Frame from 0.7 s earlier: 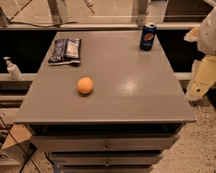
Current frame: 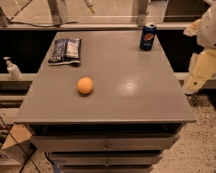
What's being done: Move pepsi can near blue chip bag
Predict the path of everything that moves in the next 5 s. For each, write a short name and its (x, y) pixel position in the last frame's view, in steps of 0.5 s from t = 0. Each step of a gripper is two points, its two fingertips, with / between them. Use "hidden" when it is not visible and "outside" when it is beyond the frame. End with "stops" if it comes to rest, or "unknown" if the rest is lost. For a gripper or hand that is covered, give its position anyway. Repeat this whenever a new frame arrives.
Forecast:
robot gripper: (185, 91)/(184, 33) (176, 79)/(178, 27) (167, 68)/(172, 21) (161, 70)/(169, 27) (154, 63)/(168, 26) (153, 58)/(170, 25) (151, 57)/(170, 27) (149, 56)/(169, 28) (148, 51)/(170, 28) (147, 49)/(168, 26) (142, 46)/(161, 26)

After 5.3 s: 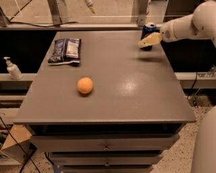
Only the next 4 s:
blue pepsi can: (148, 37) (144, 36) (141, 36) (134, 34) (127, 33) (117, 31) (100, 31) (92, 39) (88, 47)
robot gripper: (139, 45)/(156, 26) (136, 40)/(150, 26) (134, 35)/(143, 25) (127, 34)/(136, 23) (120, 32)/(129, 22) (110, 30)/(119, 20) (94, 31)/(102, 19) (86, 38)/(94, 26) (82, 46)/(89, 34)

